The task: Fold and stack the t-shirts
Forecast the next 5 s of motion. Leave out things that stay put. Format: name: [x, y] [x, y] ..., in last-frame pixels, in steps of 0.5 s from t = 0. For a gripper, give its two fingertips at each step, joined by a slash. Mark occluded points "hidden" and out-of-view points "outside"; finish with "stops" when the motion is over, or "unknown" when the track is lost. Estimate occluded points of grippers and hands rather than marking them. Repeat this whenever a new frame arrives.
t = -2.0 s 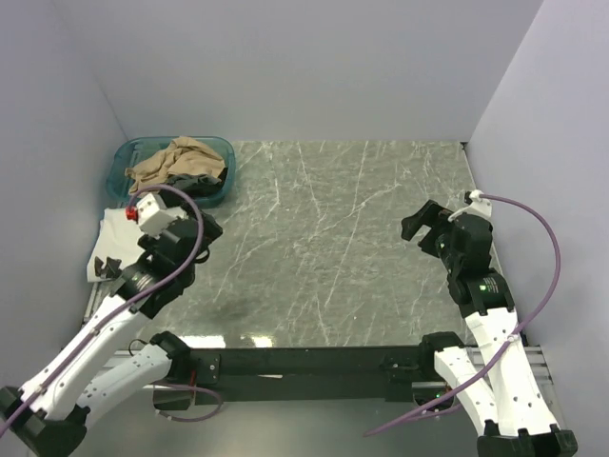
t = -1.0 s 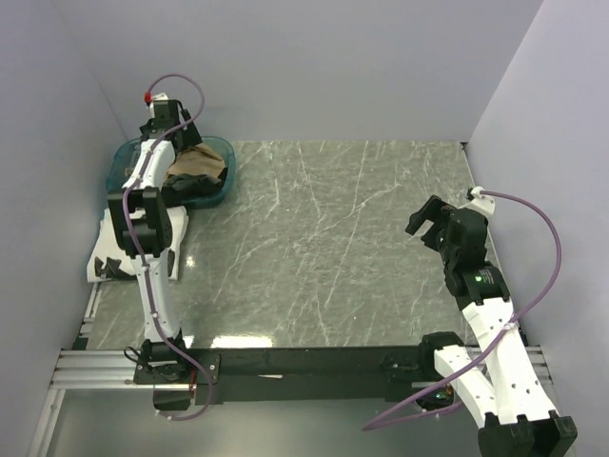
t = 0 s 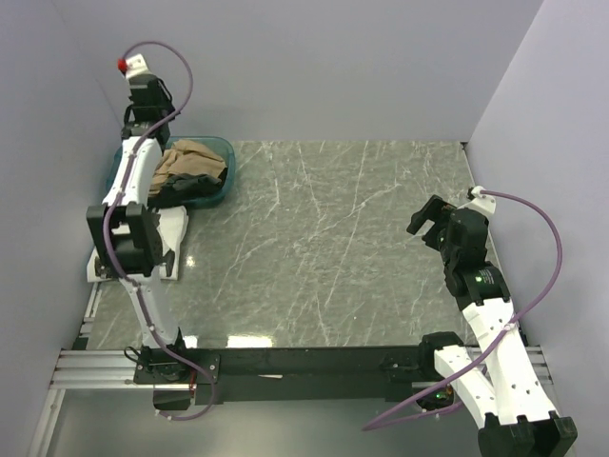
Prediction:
tan t-shirt: [177, 164] [177, 164] [178, 165] [183, 155] [162, 112] [252, 110] [326, 166] [319, 270] stops
robot's left gripper: [166, 107]/[166, 107] [156, 114]/[185, 101] [180, 156]/[192, 151] [177, 131]/[177, 131] [145, 52]/[145, 52] [244, 36]/[244, 36] [291, 70]/[291, 70] [265, 186]/[293, 178] [252, 228]/[280, 219] [241, 241]/[270, 230] [248, 209]/[276, 198]
robot's right gripper: [415, 215]/[444, 230] [414, 215]/[444, 229] [414, 216]/[443, 230] [413, 216]/[442, 230] [413, 214]/[443, 228] [415, 211]/[444, 225] [417, 214]/[446, 228] [404, 220]/[433, 231] [362, 254]/[389, 259] [346, 279]/[374, 285] [356, 264]/[384, 273]

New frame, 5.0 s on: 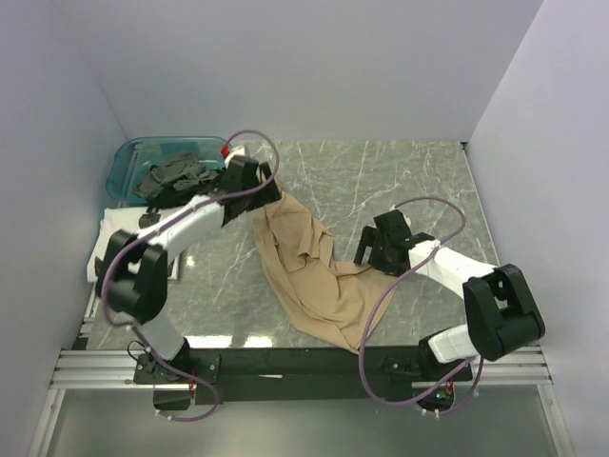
tan t-shirt: [319, 275] [321, 272] [321, 272] [320, 273] [314, 279] [310, 283] [309, 280] [306, 253] [308, 226] [318, 252] [316, 250]
robot's left gripper: [249, 204]/[277, 194] [261, 179]/[283, 172] [272, 180]/[272, 180] [250, 200]/[250, 200] [223, 238]/[223, 238] [215, 251]/[215, 251] [211, 249]/[211, 249] [185, 200]/[185, 199] [128, 167]/[129, 167] [101, 185]/[101, 185] [188, 140]/[188, 140]
robot's right gripper: [357, 262]/[385, 271] [366, 245]/[393, 255] [373, 235]/[400, 247] [375, 240]/[402, 253] [370, 244]/[396, 258] [369, 245]/[391, 258] [387, 252]/[387, 252] [410, 210]/[410, 210] [487, 192]/[487, 192] [539, 209]/[539, 209] [498, 171]/[498, 171]

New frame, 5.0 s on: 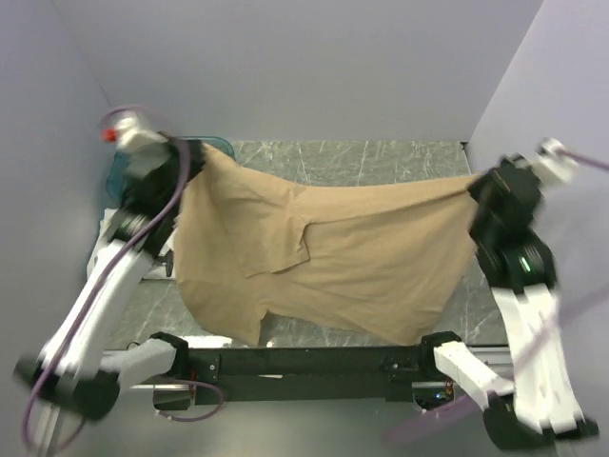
tan t-shirt: [316, 250] [336, 266] stops
robot's left gripper: [199, 141]/[199, 141] [238, 156]/[263, 140] [251, 207]/[280, 196] [267, 269]/[291, 261] [278, 275]/[293, 270] [281, 269]/[293, 265] [280, 268]/[291, 264] [285, 265]/[292, 263] [284, 267]/[292, 265] [284, 269]/[292, 267] [285, 269]/[285, 269]
robot's right gripper: [491, 168]/[491, 168] [443, 163]/[463, 176] [421, 200]/[445, 217] [406, 239]/[430, 256] stops

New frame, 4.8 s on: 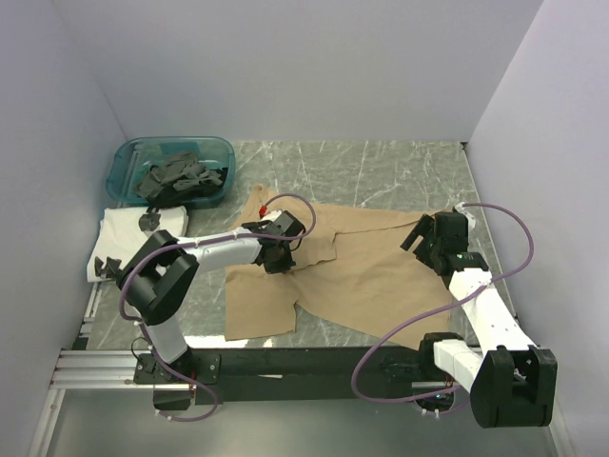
tan t-shirt: [337, 266] [337, 265] [337, 265] [336, 260] [335, 255] [335, 254] [335, 254] [335, 254] [331, 253] stops
robot's left gripper: [285, 270]/[285, 270] [288, 250]/[288, 250] [293, 193]/[293, 193] [298, 140]/[298, 140] [275, 125]/[301, 122] [270, 145]/[298, 142] [272, 187]/[299, 183] [266, 191]/[292, 184] [252, 198]/[279, 189] [245, 224]/[273, 214] [255, 199]/[284, 189]
robot's right gripper: [406, 243]/[430, 260] [407, 243]/[432, 259] [408, 240]/[432, 257] [406, 239]/[430, 255] [404, 240]/[428, 256] [401, 230]/[425, 246] [392, 197]/[416, 210] [389, 207]/[412, 219] [391, 210]/[415, 221] [379, 219]/[405, 226] [380, 221]/[407, 229]

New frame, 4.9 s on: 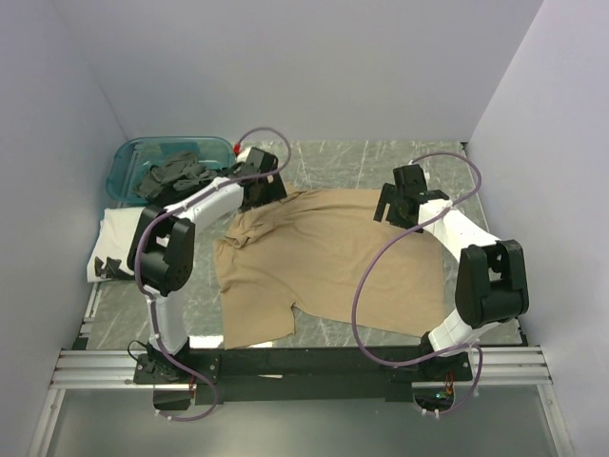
tan t-shirt: [328, 257] [328, 257] [328, 257] [328, 256] [327, 252] [327, 251] [326, 250] [325, 245] [325, 240] stops
robot's left gripper: [252, 207]/[280, 198] [272, 200]/[293, 195] [279, 196]/[289, 194] [285, 185]/[285, 185] [300, 165]/[306, 165] [287, 157]/[313, 157] [266, 192]/[293, 188] [257, 195]/[283, 188] [260, 187]/[285, 180] [260, 177]/[286, 170] [261, 224]/[291, 217]
robot's right gripper: [380, 220]/[407, 228] [381, 224]/[408, 231] [382, 224]/[408, 232] [382, 225]/[409, 233] [382, 225]/[409, 232] [384, 224]/[411, 232] [399, 223]/[423, 235] [403, 212]/[427, 223] [402, 201]/[425, 211] [408, 189]/[432, 201] [416, 209]/[442, 228]

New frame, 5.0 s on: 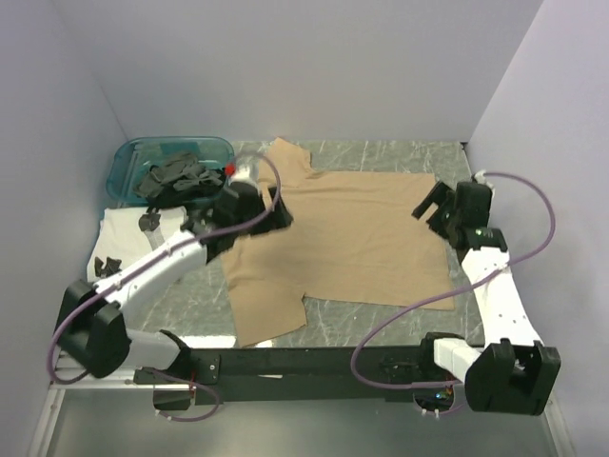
tan t-shirt: [325, 237] [325, 237] [325, 238] [325, 238] [325, 238] [325, 238] [325, 238] [326, 236] [328, 230] [330, 223] [330, 217]
robot's left gripper: [261, 225]/[291, 218] [237, 326]/[270, 315] [234, 346]/[251, 341] [249, 344]/[250, 344] [251, 342]/[251, 342] [252, 341]/[252, 341] [252, 341]/[252, 341] [255, 319]/[256, 319] [266, 278]/[266, 278] [265, 241]/[265, 241] [267, 216]/[267, 216]
robot's right gripper: [416, 209]/[442, 228] [416, 217]/[440, 237] [421, 230]/[443, 251] [424, 260]/[441, 286] [406, 290]/[422, 315] [415, 292]/[430, 314] [420, 302]/[422, 306] [420, 302]/[420, 302] [419, 282]/[419, 282] [421, 268]/[421, 268] [424, 252]/[424, 252]

